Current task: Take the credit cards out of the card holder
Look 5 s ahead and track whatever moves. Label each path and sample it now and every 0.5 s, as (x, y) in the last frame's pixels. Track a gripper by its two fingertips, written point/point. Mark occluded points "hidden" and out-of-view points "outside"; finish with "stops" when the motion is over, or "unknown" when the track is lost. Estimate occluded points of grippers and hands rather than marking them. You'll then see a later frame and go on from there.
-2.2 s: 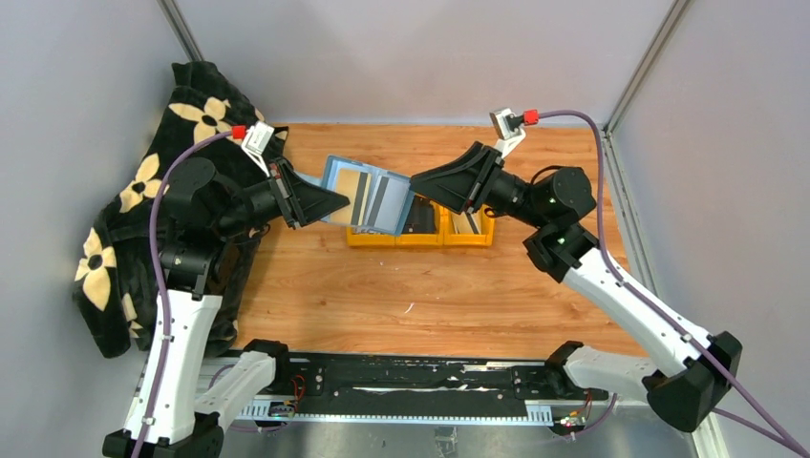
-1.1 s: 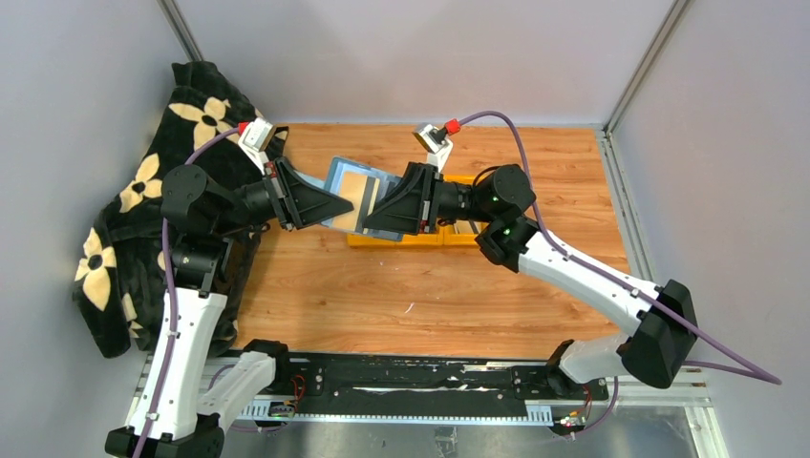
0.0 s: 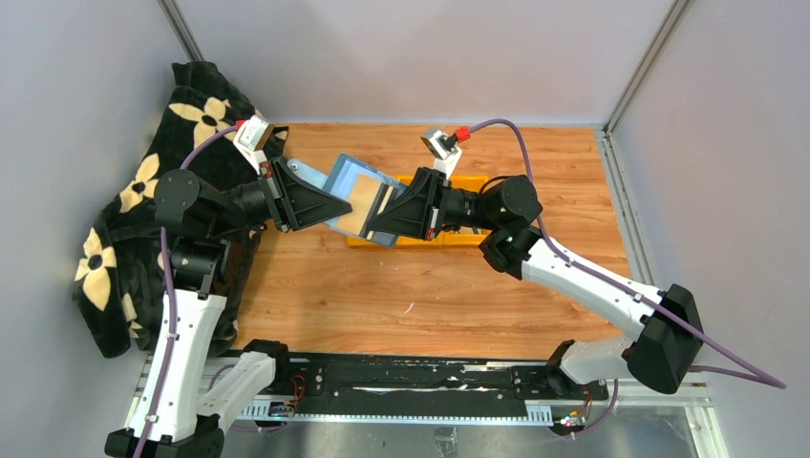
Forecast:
gold card with black stripe: (365, 207) (366, 207) (376, 209) (406, 208) (443, 211) (466, 218) (466, 221) (466, 222) hidden hidden hidden
robot's right gripper: (367, 223)/(367, 223) (368, 219)/(367, 217) (374, 219)/(374, 219) (410, 221)/(410, 221) (456, 215)/(456, 215) (469, 215)/(469, 215) (464, 218)/(470, 219) (458, 199)/(477, 199) (441, 207)/(447, 189) (421, 223)/(414, 204) (407, 225)/(406, 222)

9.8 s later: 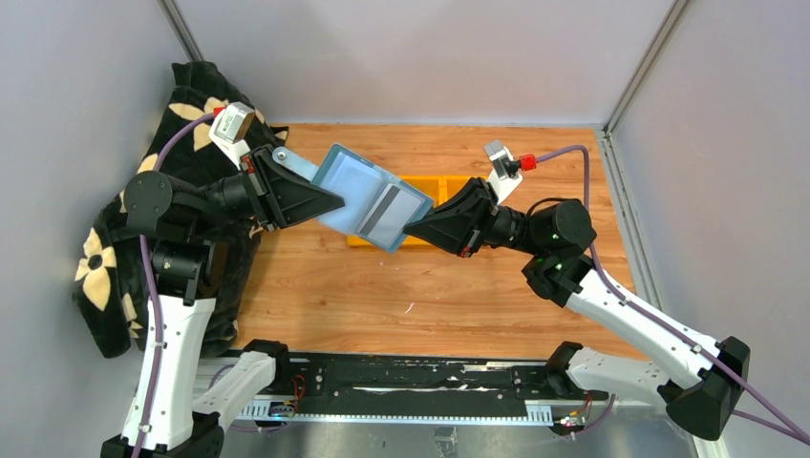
blue card holder: (368, 197) (368, 197) (367, 196) (367, 196) (366, 195) (366, 196) (367, 197) (367, 199) (365, 202) (364, 210) (381, 211)
silver-white card with grey stripe: (392, 215) (392, 215) (391, 214) (390, 213) (389, 211) (389, 219) (391, 220) (386, 221) (368, 214) (359, 213) (377, 214)
robot's right gripper: (404, 226)/(404, 225) (404, 225)/(404, 222) (405, 225)/(405, 222) (403, 224)/(403, 222) (398, 222)/(398, 217) (395, 222)/(393, 209) (404, 231)/(398, 212) (374, 233)/(368, 213) (360, 226)/(361, 210) (368, 218)/(368, 217) (384, 222)/(384, 222)

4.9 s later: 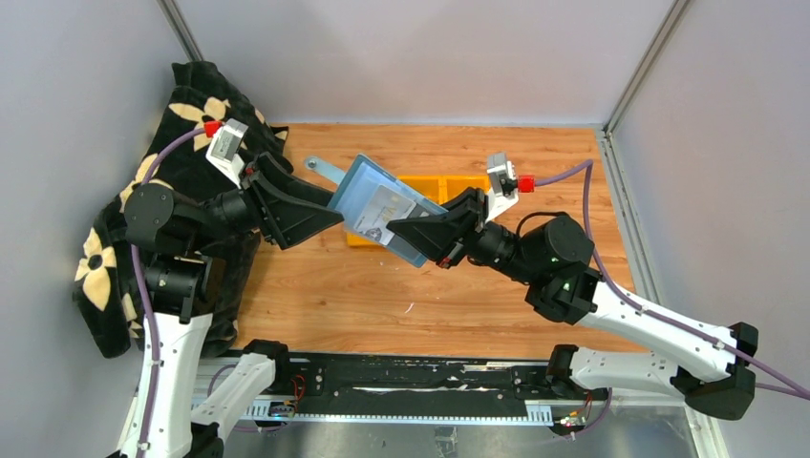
blue card holder: (385, 210) (357, 214) (358, 208) (366, 209) (369, 209) (371, 206) (359, 195) stops
silver-white card with grey stripe: (381, 214) (355, 216) (347, 208) (350, 209) (347, 206) (348, 201) (343, 193) (343, 193) (345, 196) (346, 198) (358, 204)
robot's left gripper: (341, 194)/(343, 210) (344, 207)/(343, 219) (345, 207)/(345, 208) (347, 209)/(347, 211) (343, 203)/(343, 205) (344, 202)/(344, 204) (335, 189)/(336, 190) (339, 194)/(339, 194) (341, 197)/(341, 198) stops
robot's right gripper: (388, 220)/(388, 219) (360, 223)/(360, 222) (364, 224)/(365, 219) (389, 230)/(389, 230) (392, 234)/(392, 234) (407, 220)/(410, 207) (413, 203)/(416, 187) (359, 222)/(358, 212) (350, 211)/(349, 209) (348, 210)/(348, 210) (358, 218)/(358, 218)

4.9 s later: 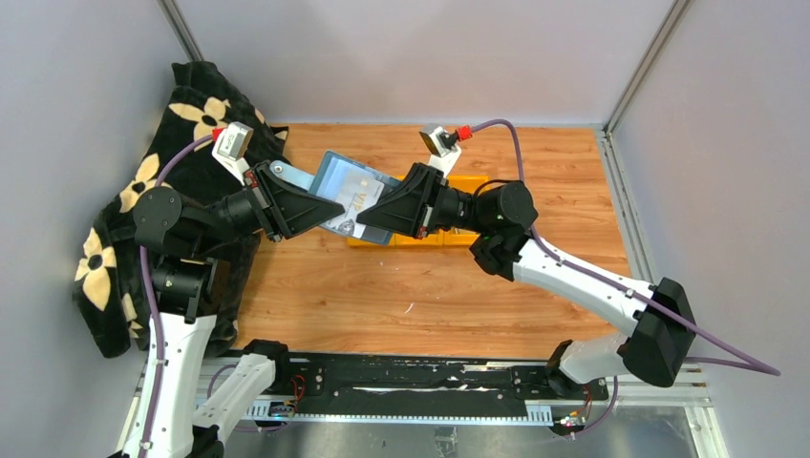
silver-white card with grey stripe: (354, 204) (378, 205) hidden hidden hidden hidden hidden hidden hidden hidden hidden
robot's right gripper: (357, 217)/(357, 217) (380, 215)/(380, 215) (426, 200)/(426, 200) (394, 202)/(394, 202) (369, 209)/(369, 209) (367, 211)/(372, 210) (383, 194)/(395, 187) (409, 231)/(402, 211) (402, 221)/(399, 214) (395, 215)/(395, 215) (380, 227)/(379, 223)

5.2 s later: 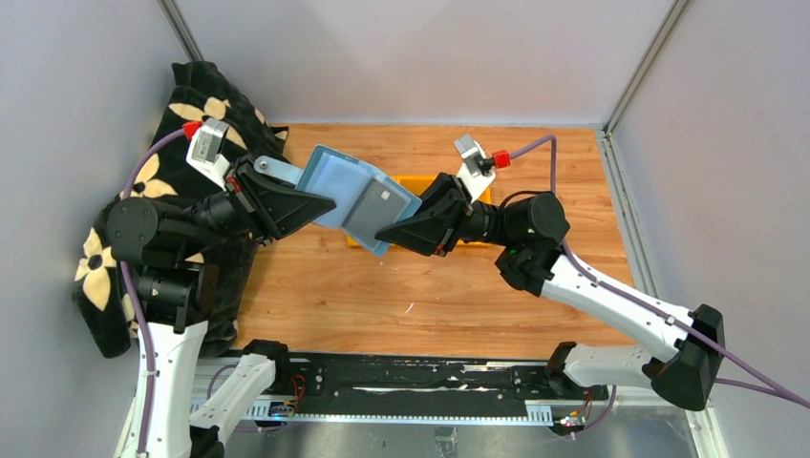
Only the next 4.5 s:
blue card holder: (357, 199) (356, 203) (354, 197) (355, 197) (357, 201) (356, 200) (354, 199) (353, 200) (343, 194) (337, 224)
robot's left gripper: (335, 196)/(335, 197) (336, 198)/(336, 199) (334, 196)/(335, 198) (335, 198)/(335, 199) (335, 198)/(335, 200) (333, 199)/(333, 200) (332, 199)/(332, 200) (332, 200)/(332, 202) (331, 198)/(338, 215) (332, 216)/(348, 241)
robot's right gripper: (376, 232)/(374, 226) (393, 244)/(391, 238) (385, 236)/(385, 235) (380, 215)/(381, 209) (394, 241)/(392, 232) (393, 239)/(393, 237) (384, 224)/(384, 222) (381, 220)/(380, 206) (367, 202)/(367, 202) (358, 217)/(358, 217)

